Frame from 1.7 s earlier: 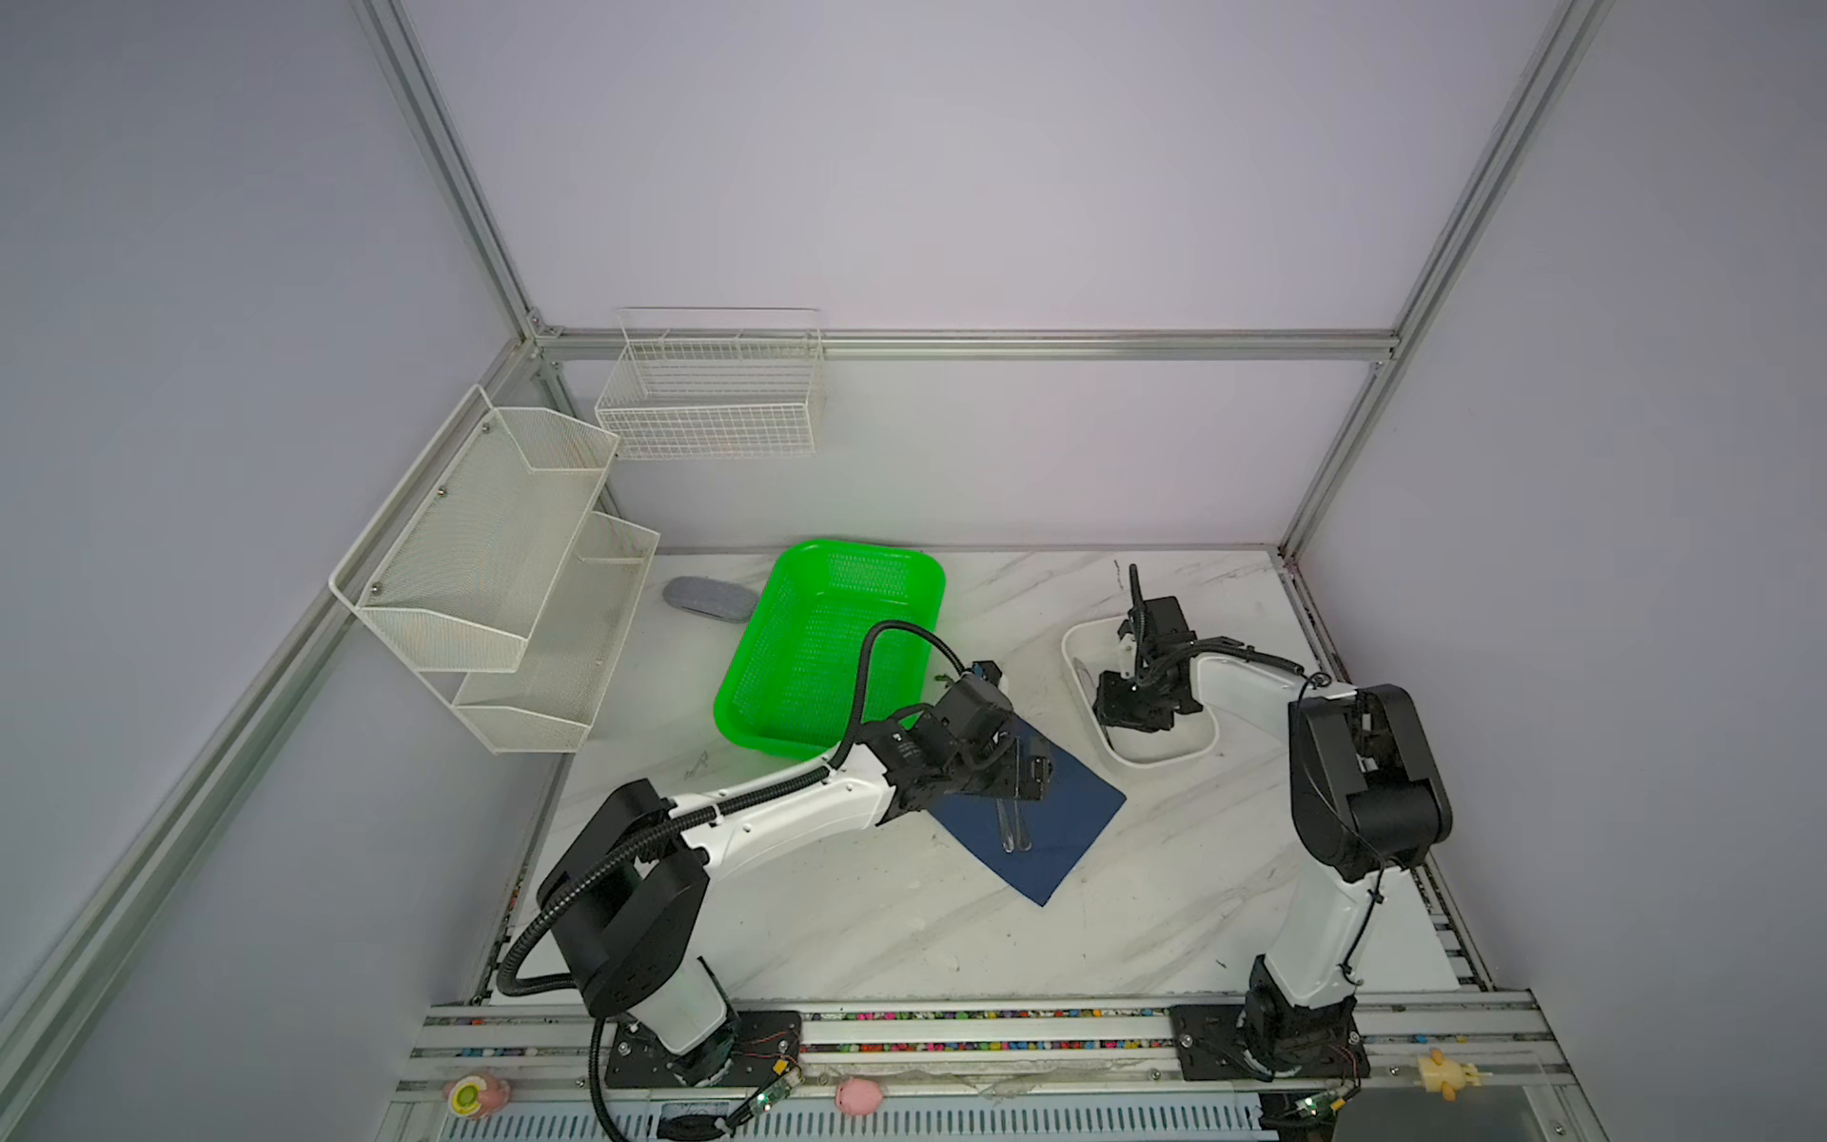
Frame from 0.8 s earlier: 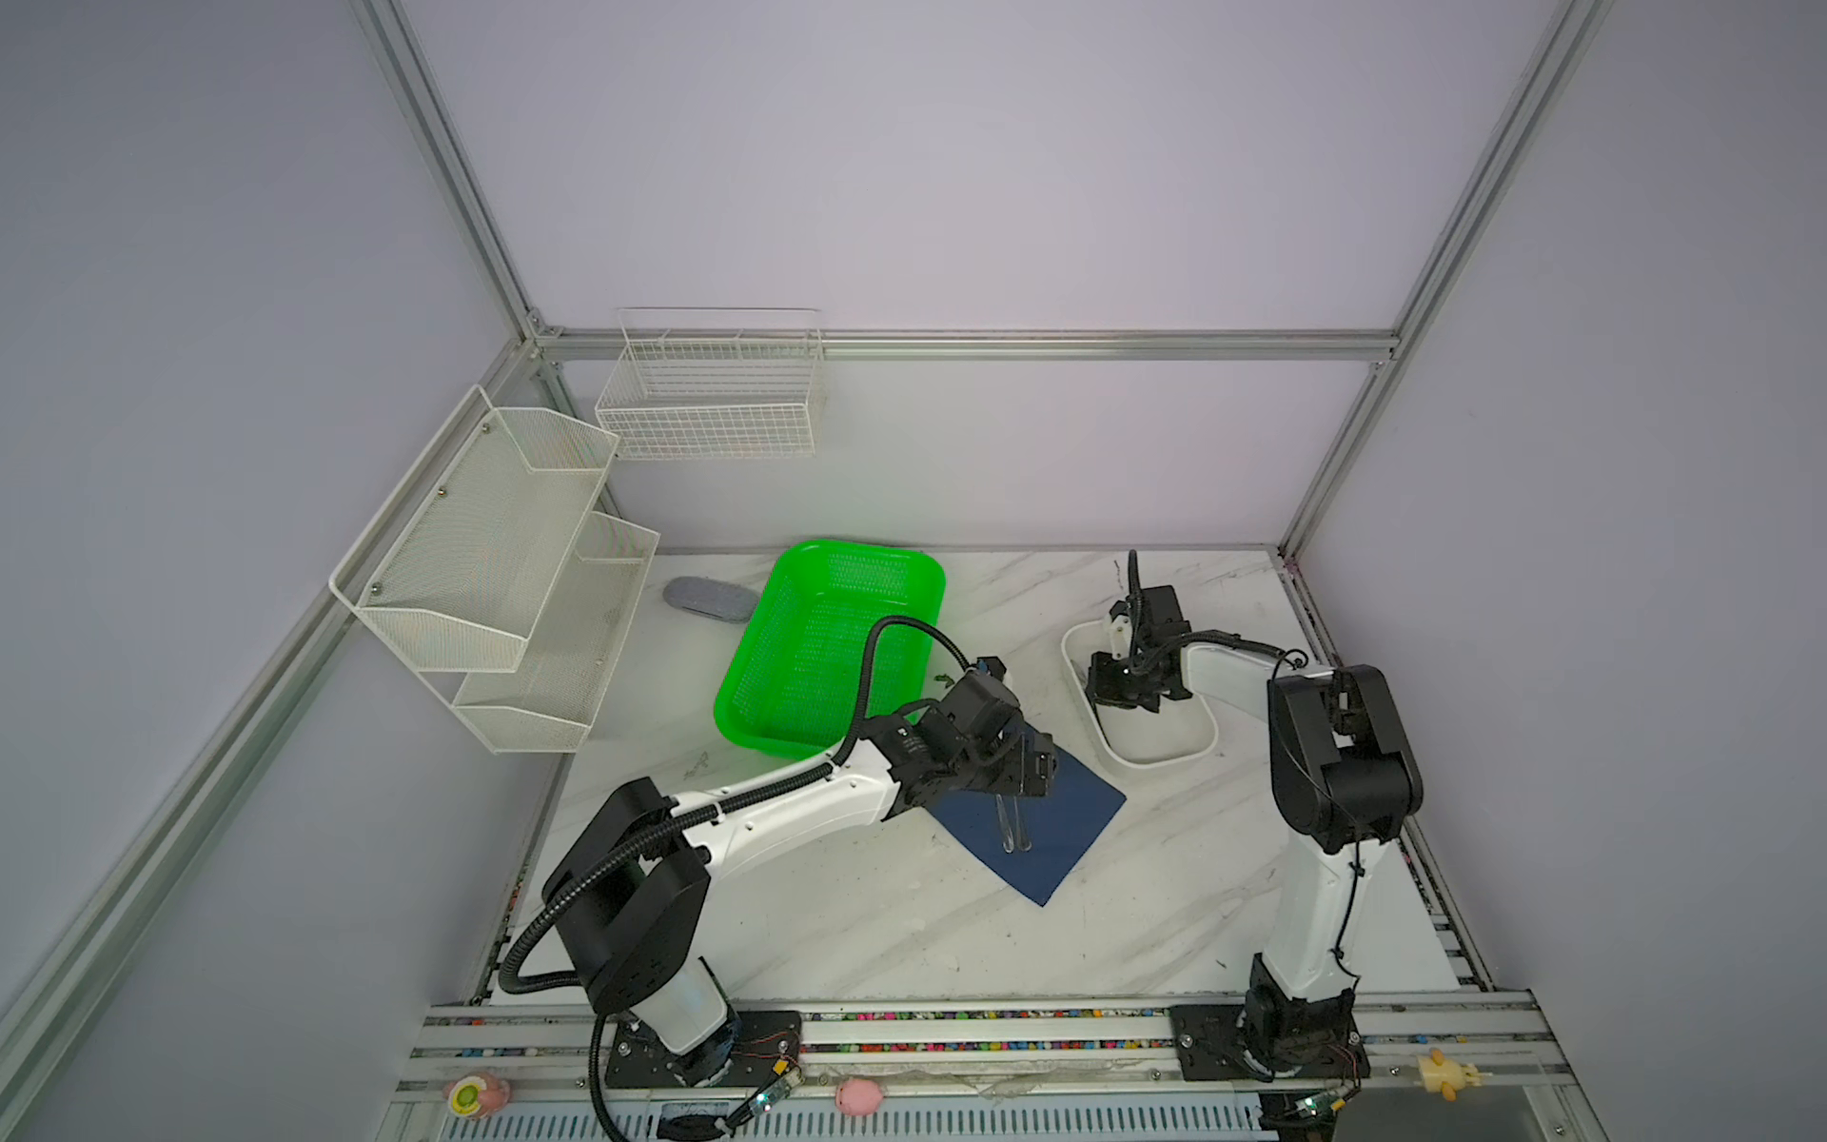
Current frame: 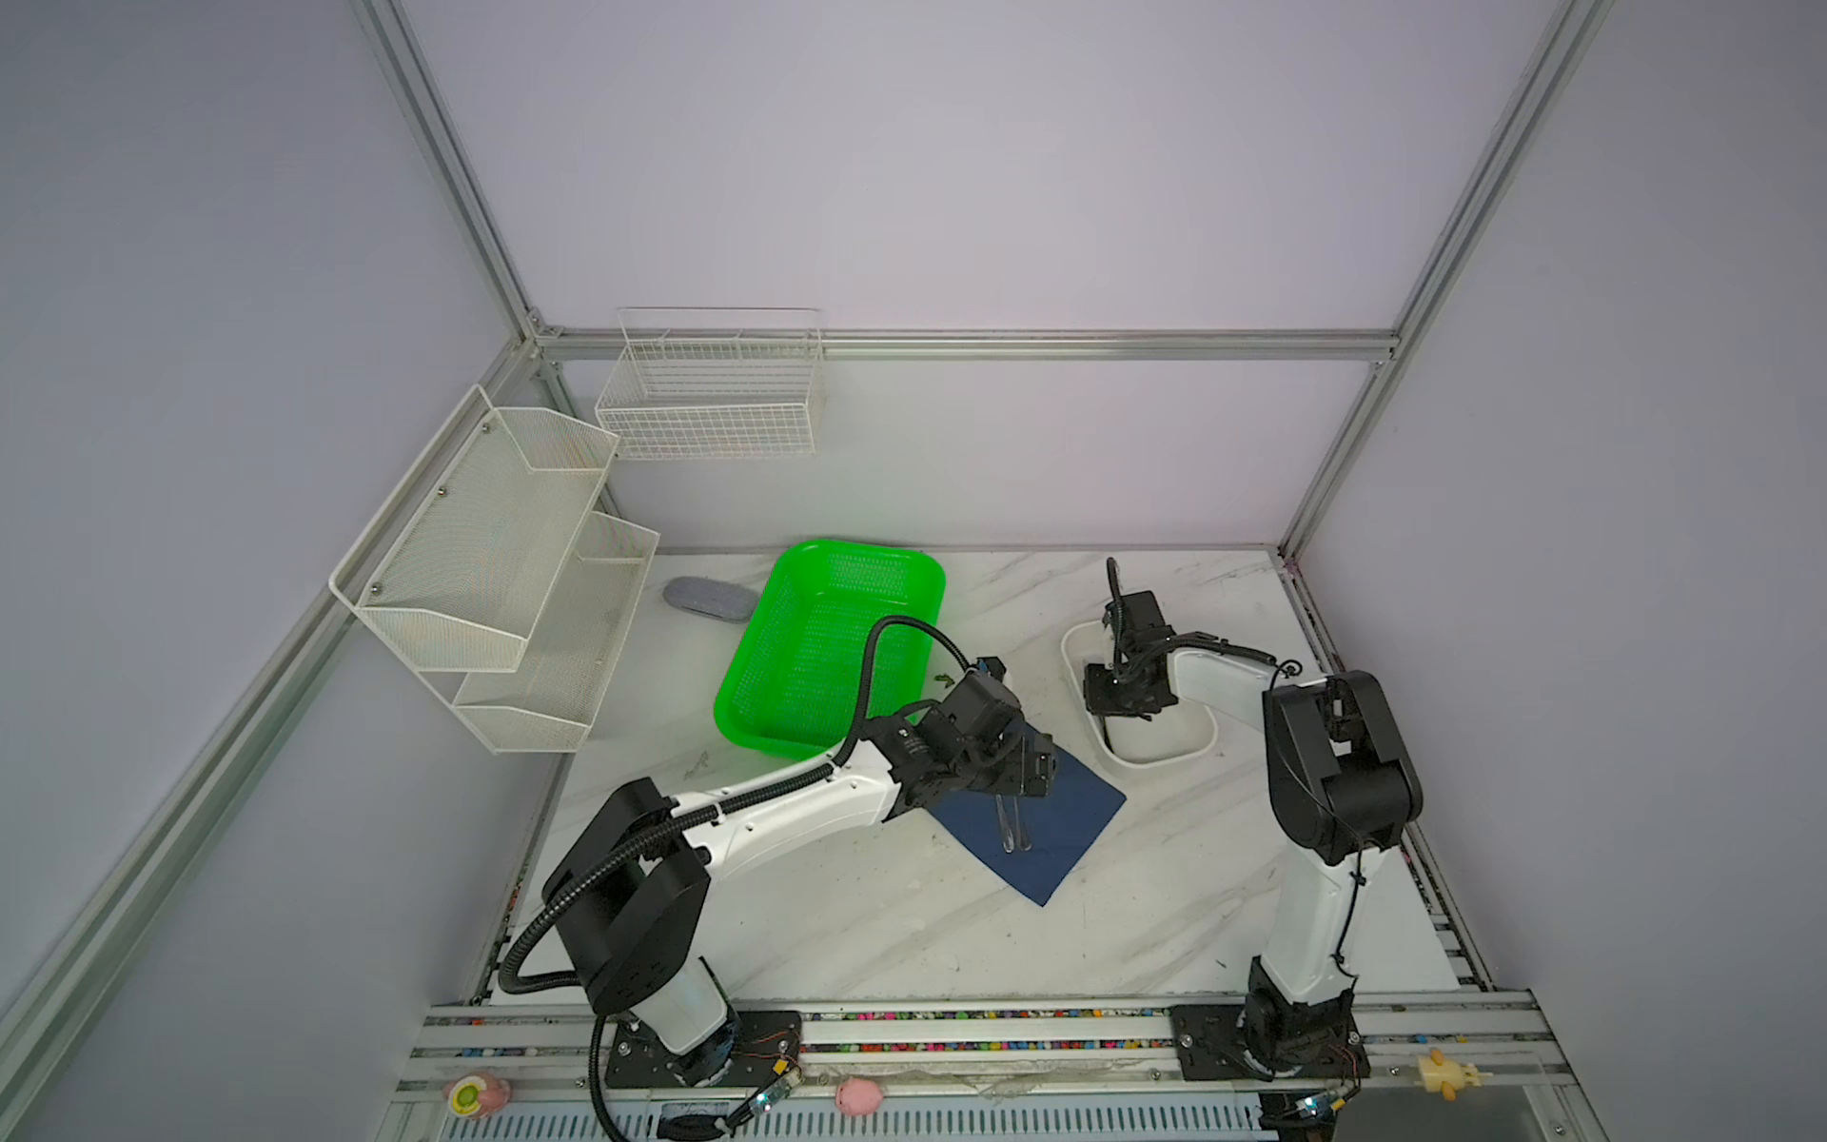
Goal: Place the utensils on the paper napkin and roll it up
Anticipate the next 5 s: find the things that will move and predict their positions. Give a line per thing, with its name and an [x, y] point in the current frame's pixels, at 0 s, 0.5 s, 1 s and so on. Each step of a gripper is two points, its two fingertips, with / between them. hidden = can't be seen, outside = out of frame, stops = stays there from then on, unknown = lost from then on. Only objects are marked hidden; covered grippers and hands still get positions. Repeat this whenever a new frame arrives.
robot's left gripper: [985, 760]/[1056, 765] [984, 761]/[1055, 765] [983, 741]/[1055, 746] [967, 735]/[1038, 742] [967, 738]/[1039, 745] [1000, 737]/[1058, 733] [1009, 735]/[1066, 729] [1008, 722]/[1067, 715] stops

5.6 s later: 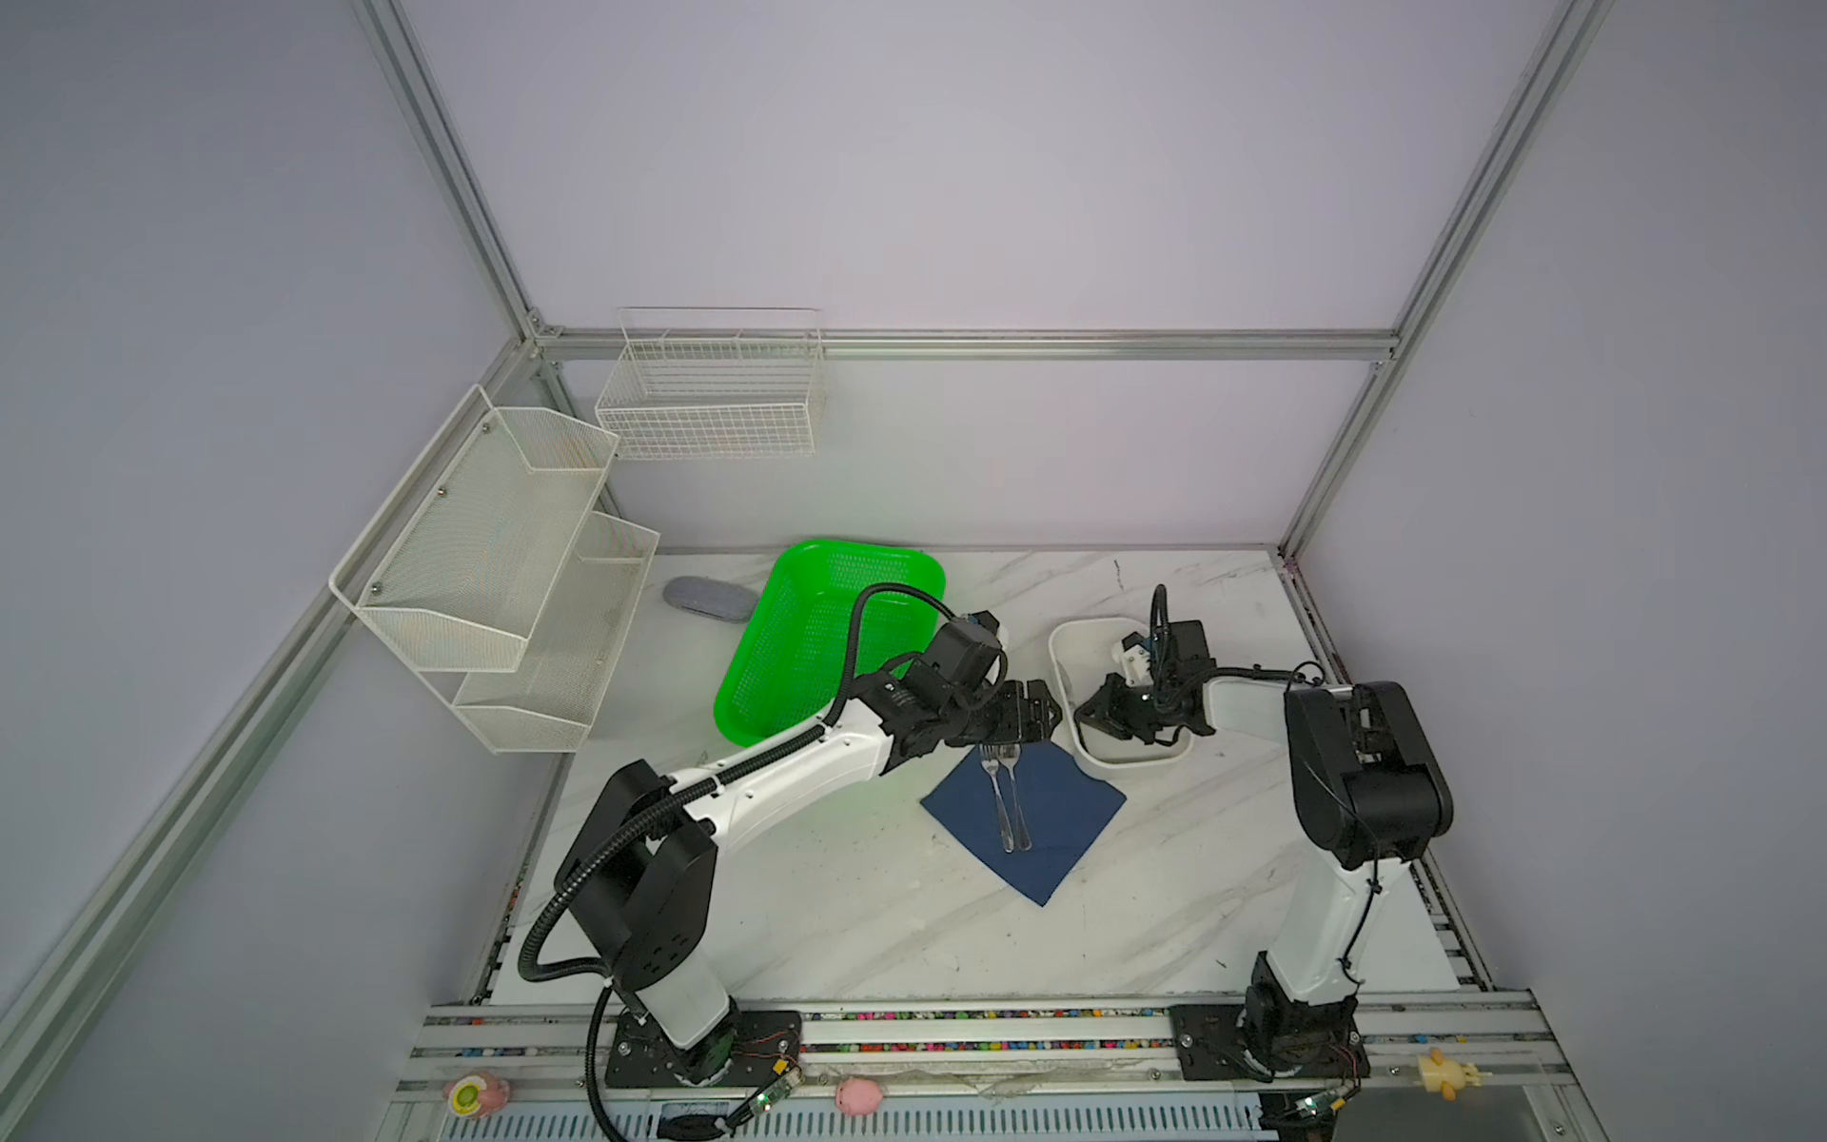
metal table knife: [1076, 708] [1070, 708] [1068, 705] [1073, 705] [1073, 705] [1073, 705] [1062, 708] [1063, 708] [1065, 708] [1070, 711] [1140, 705]
robot's right gripper: [1073, 715]/[1079, 719] [1063, 716]/[1072, 722] [1056, 706]/[1067, 709] [1080, 691]/[1093, 694] [1077, 686]/[1090, 689] [1061, 693]/[1075, 698] [1045, 677]/[1058, 678] [1064, 675]/[1070, 676] [1069, 704]/[1088, 706] [1069, 718]/[1082, 718] [1145, 703]/[1153, 703]

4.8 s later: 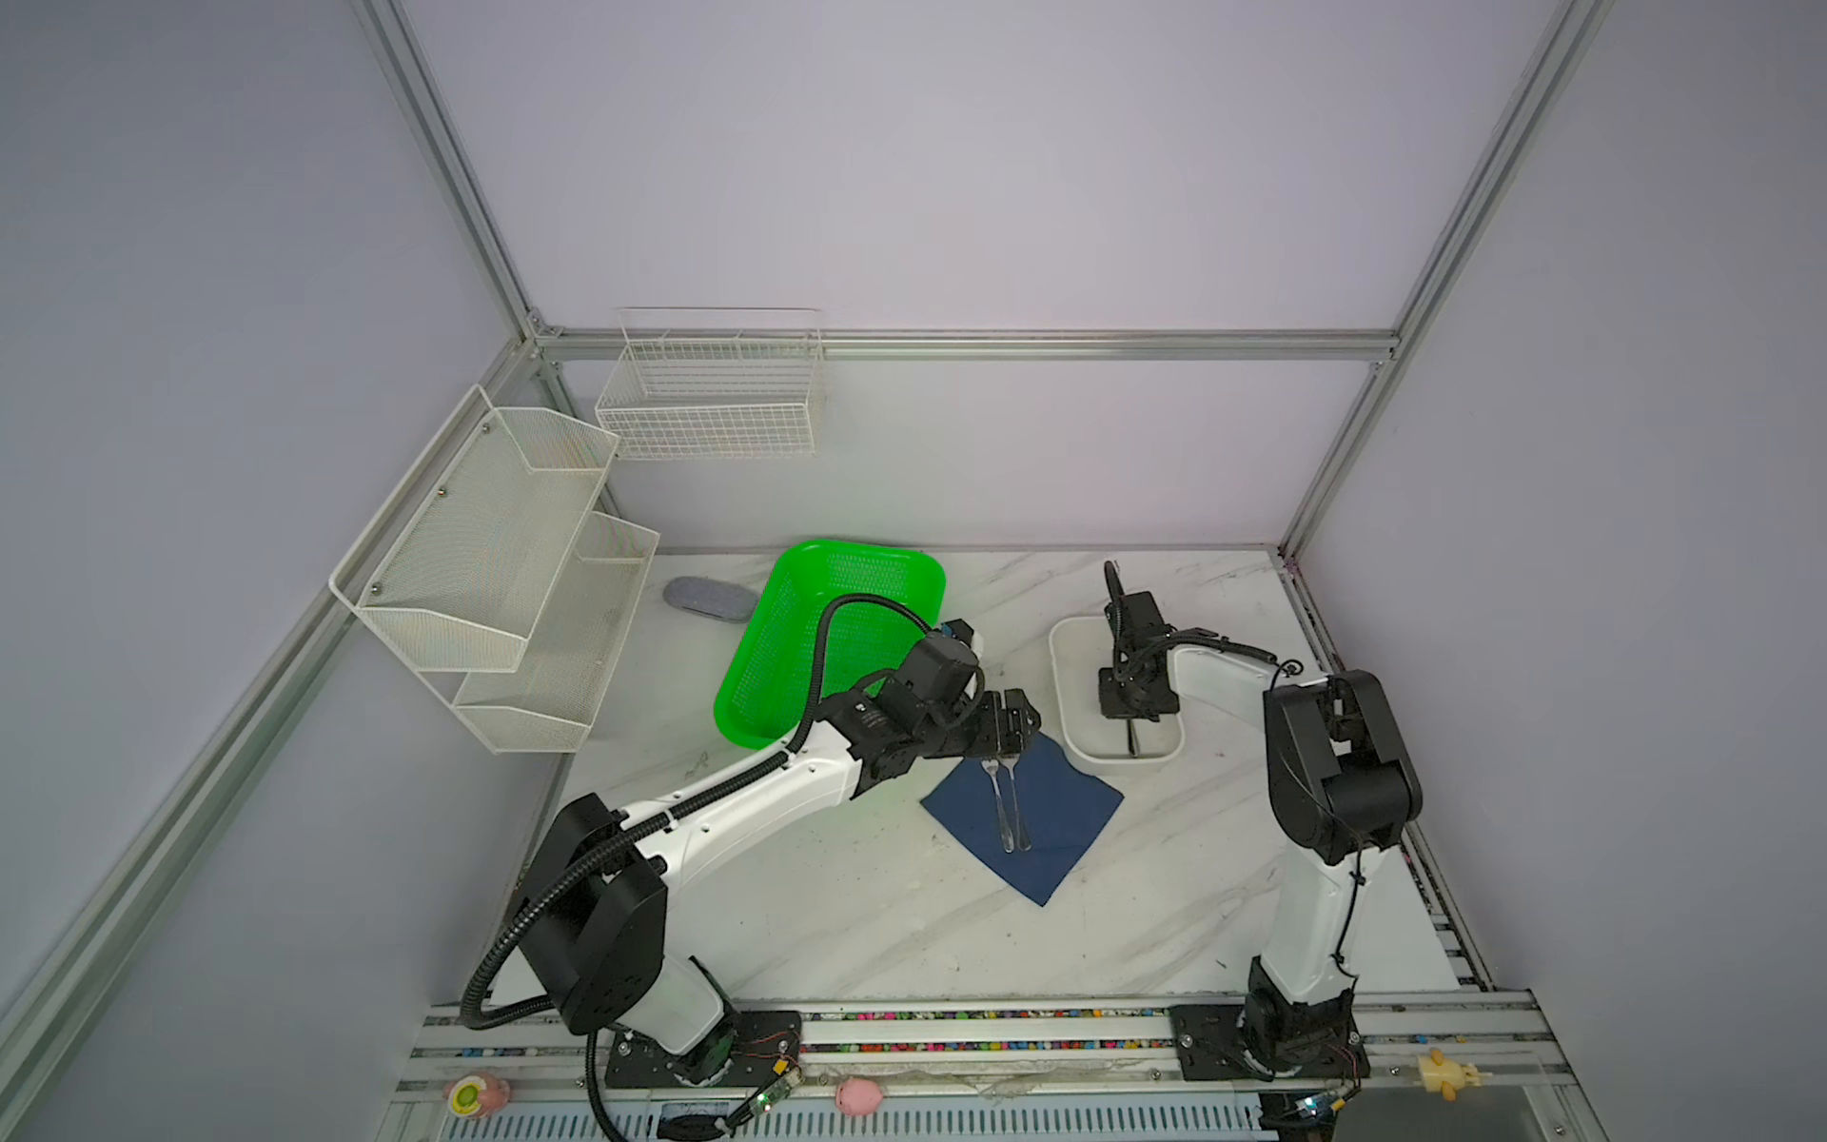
metal table knife: [1128, 708] [1165, 699] stops
robot's left gripper: [976, 727]/[1038, 720] [970, 732]/[1032, 725] [964, 736]/[1025, 728] [963, 734]/[1022, 726] [950, 730]/[1008, 720] stops
robot's right gripper: [1125, 705]/[1133, 705] [1159, 701]/[1167, 701] [1134, 694]/[1141, 695] [1126, 706]/[1144, 706] [1137, 697]/[1151, 696] [1141, 687]/[1146, 687] [1141, 673]/[1159, 675] stops

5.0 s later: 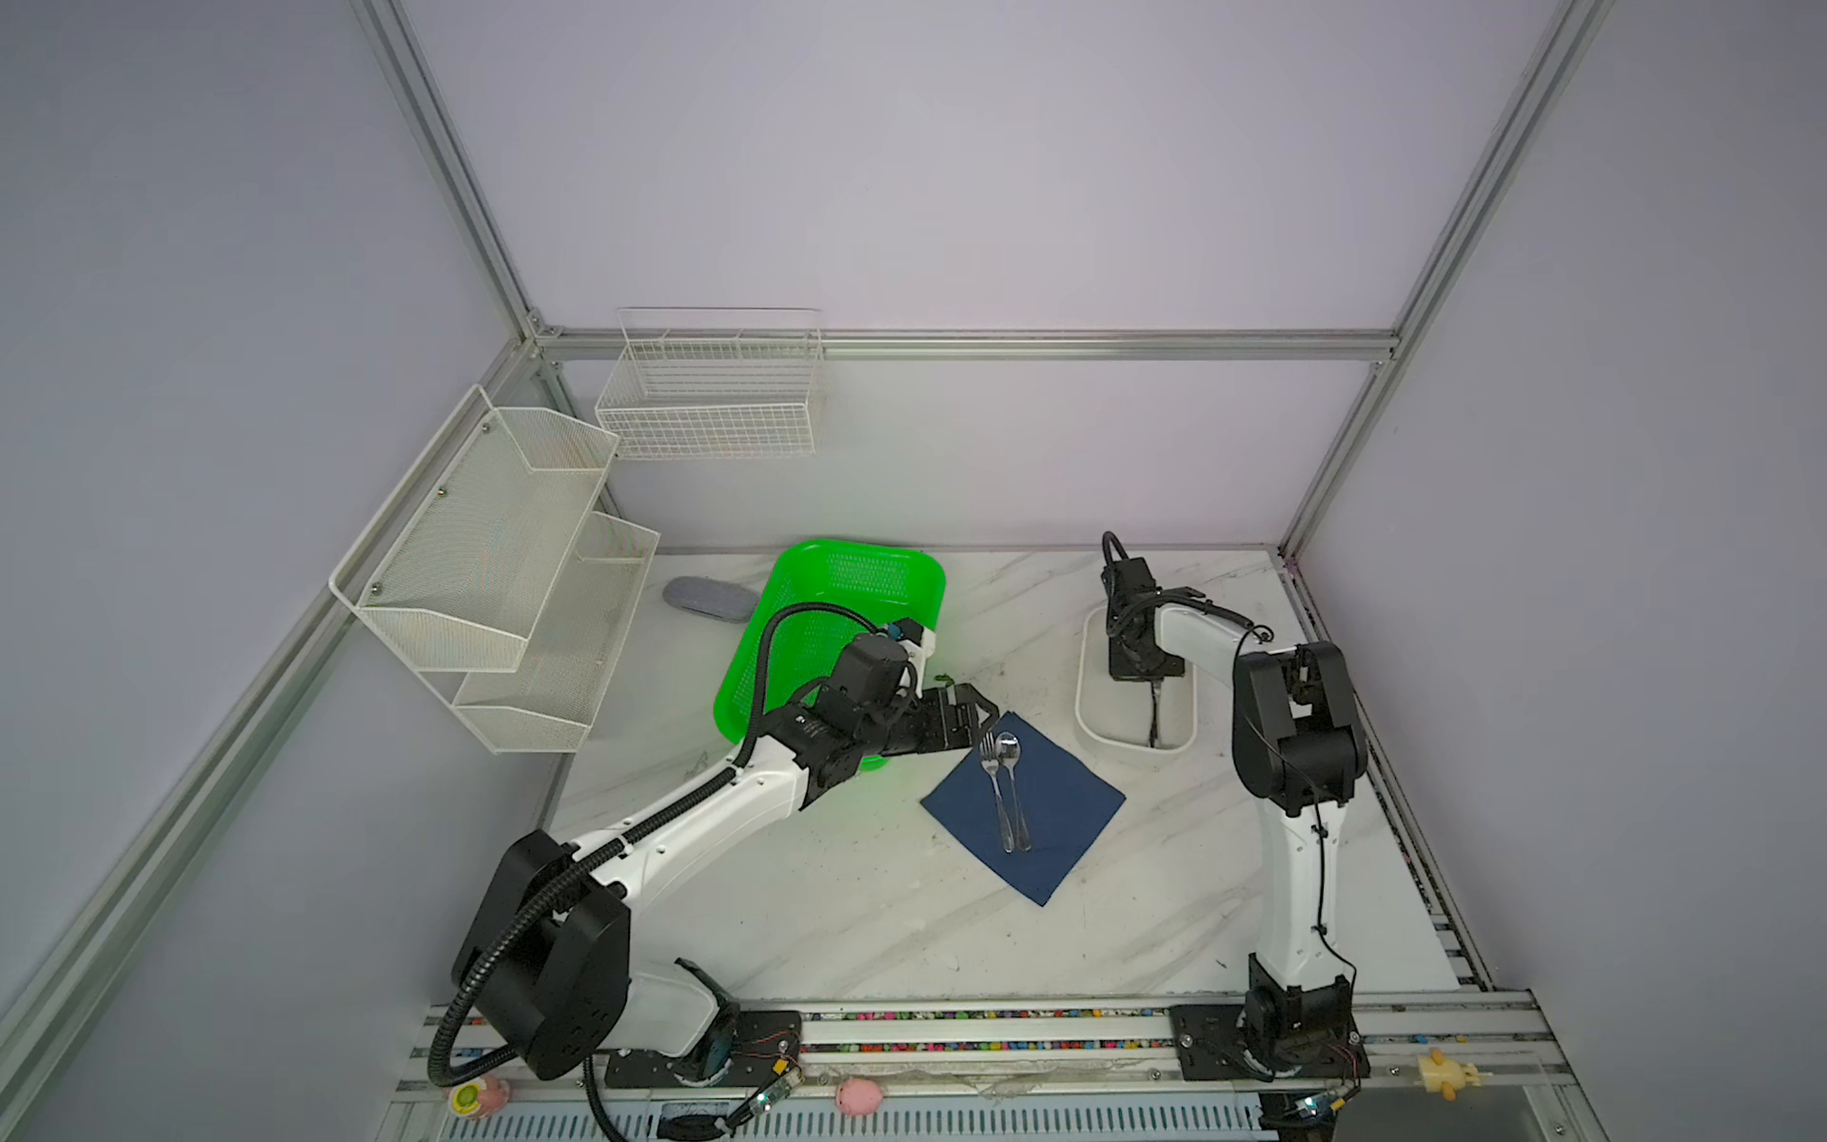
metal table knife: [1153, 699] [1155, 699] [1156, 699] [1147, 699] [1133, 685] [1132, 685] [1127, 685] stops
robot's right gripper: [1148, 670]/[1151, 670] [1145, 688]/[1162, 690] [1142, 707]/[1158, 711] [1137, 699]/[1146, 700] [1119, 692]/[1135, 692] [1120, 700]/[1136, 700] [1122, 706]/[1131, 707] [1126, 689]/[1133, 689] [1118, 682]/[1131, 683] [1118, 688]/[1126, 690] [1109, 683]/[1114, 684]

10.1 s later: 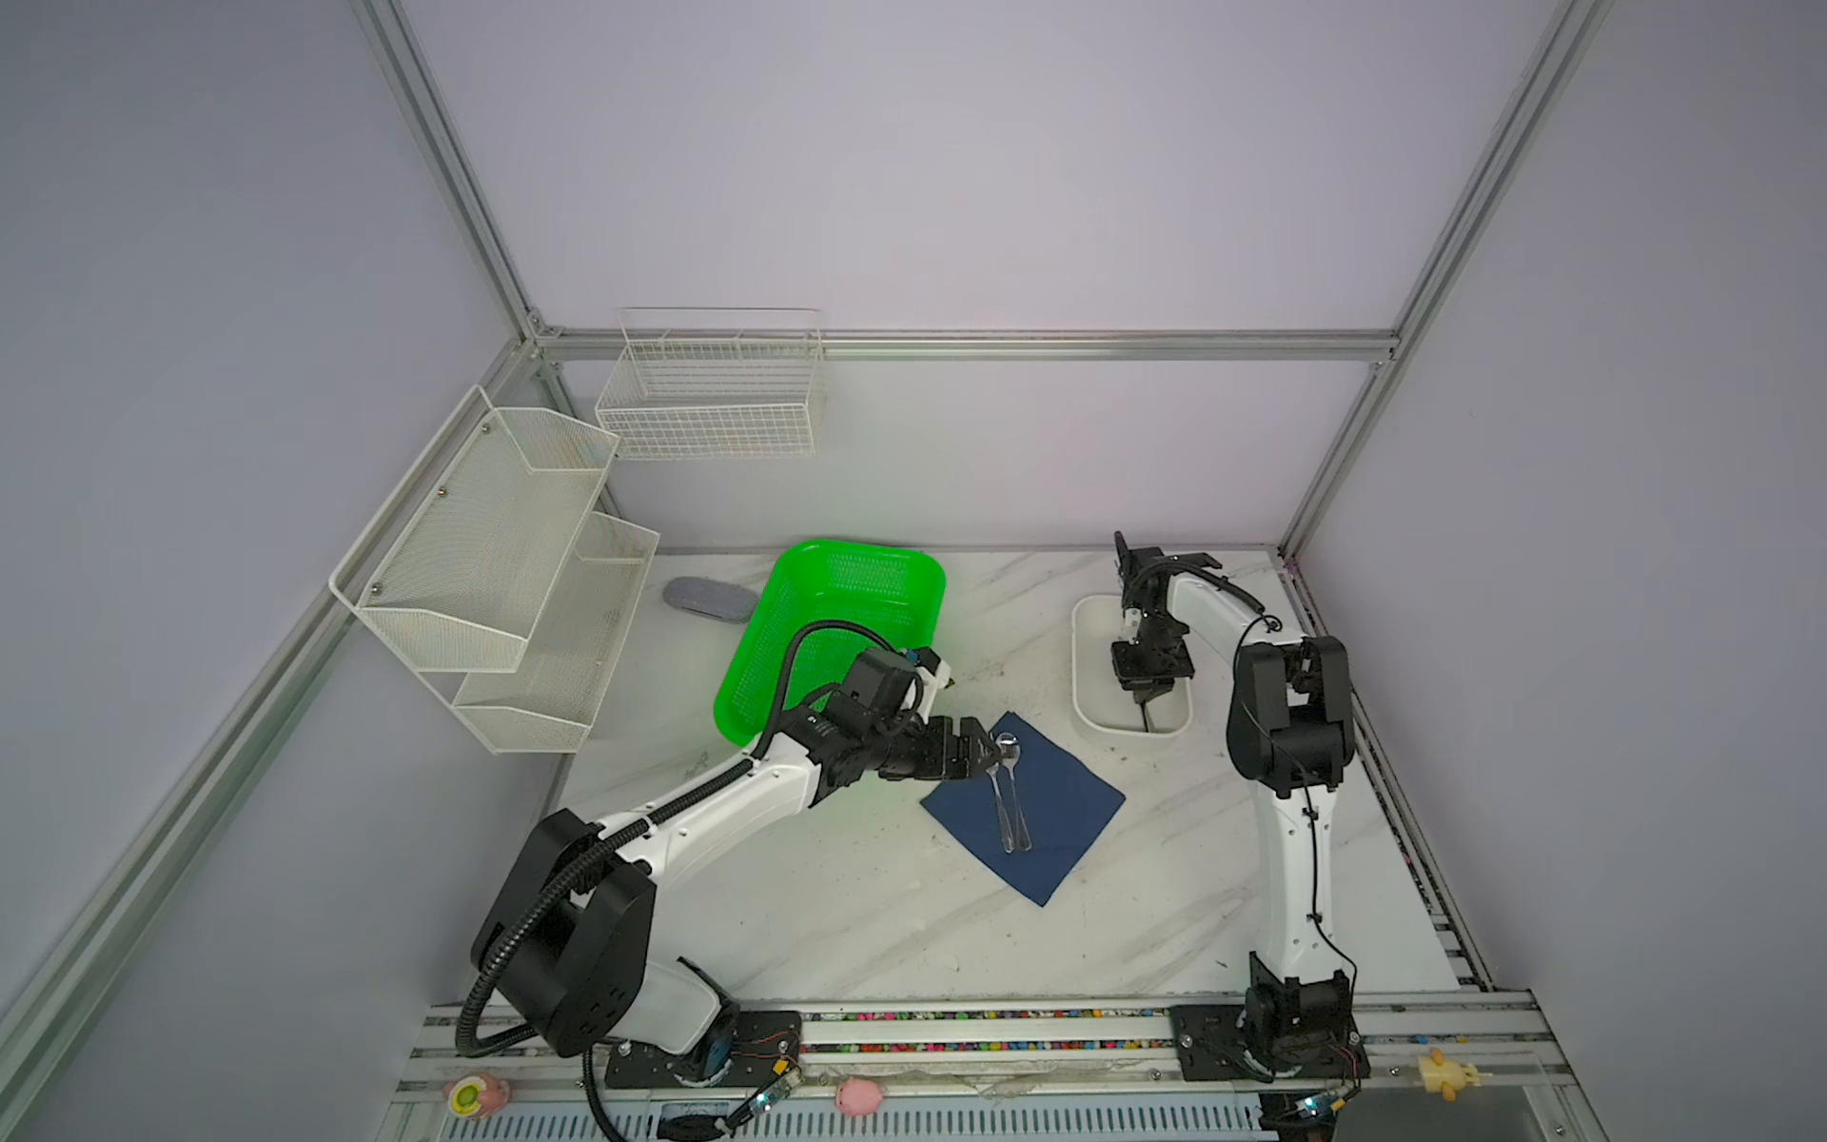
metal table knife: [1139, 685] [1139, 685] [1136, 685] [1132, 685] [1126, 685] [1112, 683] [1095, 680] [1089, 678] stops
robot's right gripper: [1137, 698]/[1144, 697] [1134, 684]/[1144, 684] [1130, 699]/[1144, 699] [1133, 698]/[1142, 698] [1122, 692]/[1130, 693] [1107, 688]/[1114, 688] [1085, 686]/[1092, 687] [1070, 682]/[1082, 685] [1079, 676]/[1085, 677] [1080, 662]/[1088, 665] [1075, 654]/[1086, 659]

